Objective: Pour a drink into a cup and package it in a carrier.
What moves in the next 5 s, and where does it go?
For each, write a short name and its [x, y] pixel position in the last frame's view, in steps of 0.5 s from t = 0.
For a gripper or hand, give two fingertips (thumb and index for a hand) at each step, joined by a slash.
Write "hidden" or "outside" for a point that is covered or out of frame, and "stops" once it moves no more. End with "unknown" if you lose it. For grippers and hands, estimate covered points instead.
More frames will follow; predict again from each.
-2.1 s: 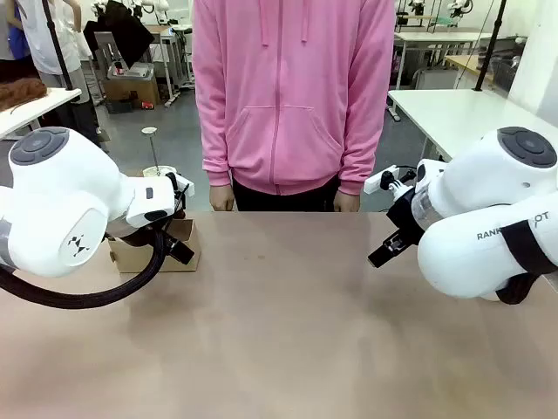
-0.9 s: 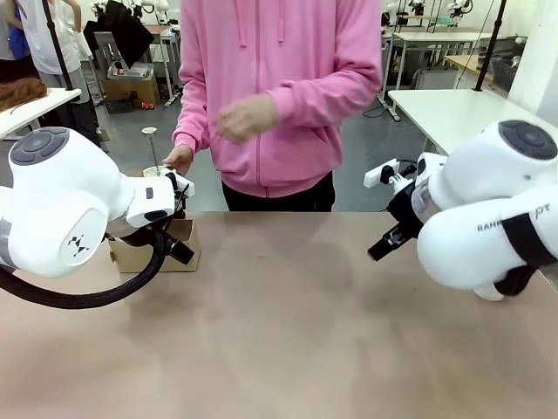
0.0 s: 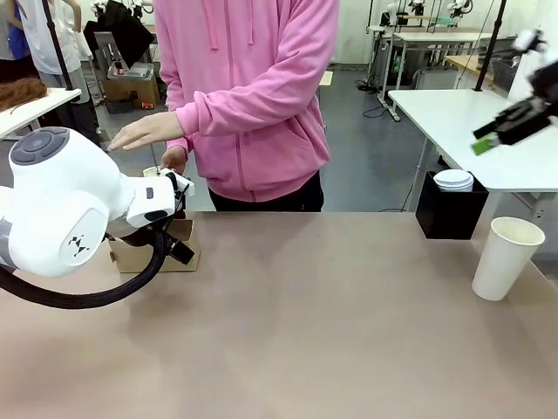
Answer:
white paper cup: [507, 258] [507, 258] [507, 258] [507, 258] [507, 258] [507, 258] [506, 258] [503, 258] [500, 257] [500, 257] [465, 229]
hand on the right: [125, 147]/[108, 148] [126, 154]/[108, 153] [127, 157]/[109, 155] [129, 161]/[111, 158] [131, 164]/[113, 161] [132, 166]/[115, 165] [134, 168]/[117, 167] [137, 170]/[119, 169] [141, 173]/[123, 172] [148, 176]/[129, 172] [150, 176]/[132, 171]
robot's right gripper: [480, 141]/[478, 152] [509, 169]/[514, 183] [512, 164]/[516, 178] outside outside [539, 245]/[545, 269] [513, 248]/[517, 269] [499, 246]/[501, 266] [485, 248]/[486, 267] [481, 249]/[482, 265] [488, 222]/[487, 236]

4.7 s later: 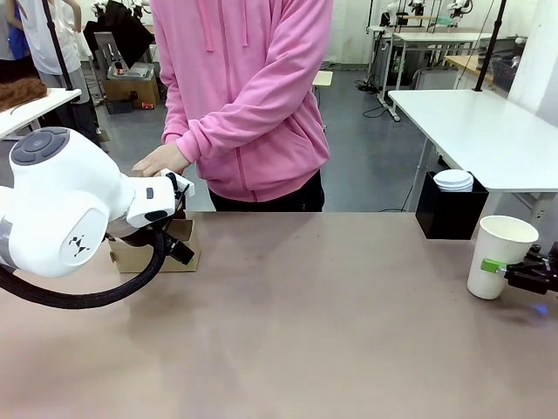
white paper cup: [500, 257] [441, 211] [380, 177] [339, 190] [337, 195] stops
glass French press: [164, 199] [164, 199] [170, 197] [190, 174] [199, 127] [208, 95] [233, 102] [276, 128] [302, 148] [303, 151] [305, 150]
hand on the left: outside outside outside [184, 148]/[191, 160] [185, 98]/[189, 110] [192, 66]/[194, 79] [218, 70]/[220, 84] [270, 95]/[267, 108] [309, 113]/[300, 125] [320, 118]/[309, 128] [325, 118]/[314, 127]
hand on the right: [150, 176]/[132, 171] [150, 176]/[132, 171] [156, 175]/[137, 171] [183, 153]/[159, 153] [203, 96]/[173, 95] [214, 54]/[187, 52] [241, 58]/[219, 56] [285, 75]/[284, 87] [315, 92]/[328, 113] [320, 100]/[336, 123] [324, 101]/[339, 125]
robot's right gripper: [482, 249]/[483, 265] [472, 192]/[468, 202] [369, 169]/[359, 174] [333, 188]/[321, 195] stops

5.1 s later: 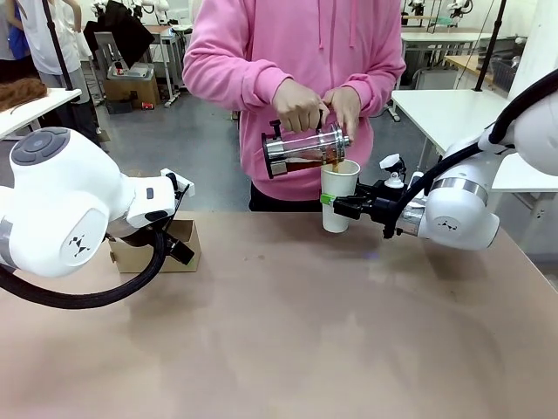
glass French press: [306, 150] [307, 148] [304, 155] [247, 168] [190, 181] [156, 196] [150, 198] stops
white plastic lid: hidden hidden hidden hidden hidden hidden hidden hidden hidden [398, 149] [341, 167]
hand on the left: [326, 117]/[315, 127] [328, 116]/[316, 126] [322, 119]/[310, 129] [258, 134]/[255, 143] [195, 150]/[199, 158] [170, 167]/[176, 175] [181, 194]/[179, 202] [239, 195]/[231, 203] [297, 190]/[287, 206] [323, 183]/[320, 217] [324, 178]/[326, 218]
hand on the right: [324, 101]/[340, 126] [325, 101]/[341, 127] [321, 101]/[337, 125] [259, 123]/[259, 134] [196, 144]/[180, 142] [156, 164]/[135, 161] [250, 161]/[245, 169] [366, 161]/[370, 172] [439, 148]/[453, 158] [391, 147]/[409, 155] [337, 171]/[347, 181]

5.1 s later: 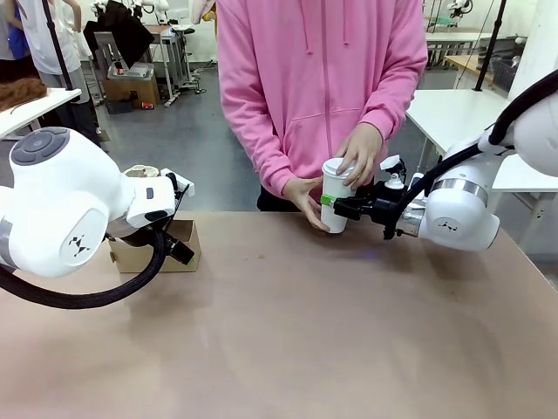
white paper cup: [337, 196] [338, 197] [337, 197] [337, 197] [337, 196] [337, 196] [344, 172] [361, 94] [371, 80] [370, 85] [370, 85]
glass French press: [150, 198] [150, 198] [150, 198] [150, 198] [150, 198] [150, 198] [150, 198] [154, 196] [189, 161] [259, 147] [334, 128]
white plastic lid: [342, 168] [341, 170] [340, 170] [339, 169] [340, 168] [340, 168] [347, 140] [366, 46] [377, 27] [374, 32] [374, 32]
hand on the left: [324, 178]/[326, 218] [324, 182]/[333, 225] [322, 196]/[330, 225] [315, 192]/[324, 214] [256, 200]/[255, 212] [183, 183]/[181, 192] [146, 166]/[153, 175] [157, 163]/[164, 174] [186, 120]/[192, 132] [241, 121]/[241, 135] [316, 115]/[318, 125]
hand on the right: [337, 173]/[346, 183] [326, 165]/[343, 183] [323, 157]/[343, 174] [325, 145]/[345, 158] [335, 159]/[345, 171] [344, 170]/[349, 180] [355, 180]/[359, 191] [350, 205]/[349, 209] [348, 205]/[344, 209] [325, 191]/[320, 196] outside
robot's right gripper: [334, 190]/[322, 198] [335, 191]/[323, 199] [334, 190]/[322, 198] [333, 191]/[321, 199] [333, 191]/[321, 199] [333, 191]/[321, 199] [339, 164]/[327, 172] [355, 88]/[339, 93] [365, 77]/[347, 82] stops

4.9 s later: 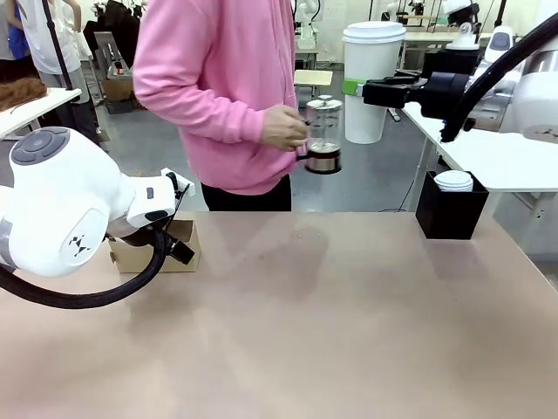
glass French press: [323, 135] [377, 101] hidden hidden hidden hidden hidden hidden hidden hidden hidden
cardboard cup carrier: [154, 237] [154, 237] [154, 237] [154, 237] [154, 237] [154, 237] [153, 236] [149, 233] [165, 237] [211, 251] [256, 266]
white lidded cup: hidden [127, 227] [127, 227] [127, 227] [127, 227] [127, 227] [126, 226] [121, 223] [137, 227] [182, 241] [227, 255]
hand on the left: [306, 121]/[307, 132] [358, 88]/[362, 99] outside outside outside outside outside outside outside outside outside
robot's left gripper: [191, 262]/[162, 242] [177, 230]/[143, 213] [162, 171]/[120, 160] [166, 174]/[127, 169] [161, 184]/[135, 183] [156, 186]/[138, 185] [144, 187]/[143, 187] [144, 187]/[143, 187] [142, 165]/[141, 165] [201, 156]/[200, 156] [259, 198]/[258, 198]

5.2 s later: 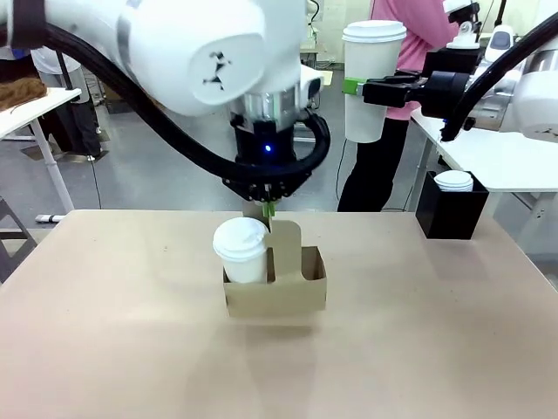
white paper cup: [370, 85] [370, 85] [370, 85] [370, 91] [370, 106] [378, 130] [377, 149] [359, 175] [340, 202] [327, 222] [325, 233]
white plastic lid: [374, 32] [374, 32] [374, 32] [374, 39] [373, 57] [379, 83] [379, 104] [363, 133] [344, 163] [331, 184] [329, 196]
cardboard cup carrier: [275, 271] [277, 283] [279, 295] [281, 302] stops
white lidded cup: [245, 261] [248, 273] [250, 286] [252, 293] stops
hand on the left: outside outside outside outside outside [256, 131]/[253, 135] [253, 141]/[248, 144] [238, 157]/[232, 161] [223, 173]/[218, 177] [228, 183]/[223, 187] [245, 193]/[238, 196]
hand on the right: outside outside outside [376, 122]/[375, 127] [349, 126]/[348, 132] [334, 137]/[332, 142] [332, 150]/[333, 155] [324, 158]/[327, 163] [318, 163]/[321, 170] [331, 171]/[335, 178] [350, 189]/[354, 197]
robot's left gripper: [273, 213]/[272, 213] [284, 244]/[283, 244] [286, 251]/[285, 251] [305, 248]/[266, 248] [313, 234]/[260, 233] [248, 207]/[198, 200] [179, 194]/[149, 180] [180, 196]/[150, 182] [134, 215]/[115, 198] [122, 230]/[108, 210] [123, 229]/[108, 210]
robot's right gripper: [363, 79]/[345, 84] [363, 79]/[345, 84] [363, 79]/[345, 84] [363, 79]/[345, 84] [361, 96]/[347, 100] [365, 132]/[368, 135] [357, 147]/[365, 154] [354, 151]/[364, 159] [315, 198]/[332, 213] [306, 215]/[323, 231] [300, 228]/[317, 246]

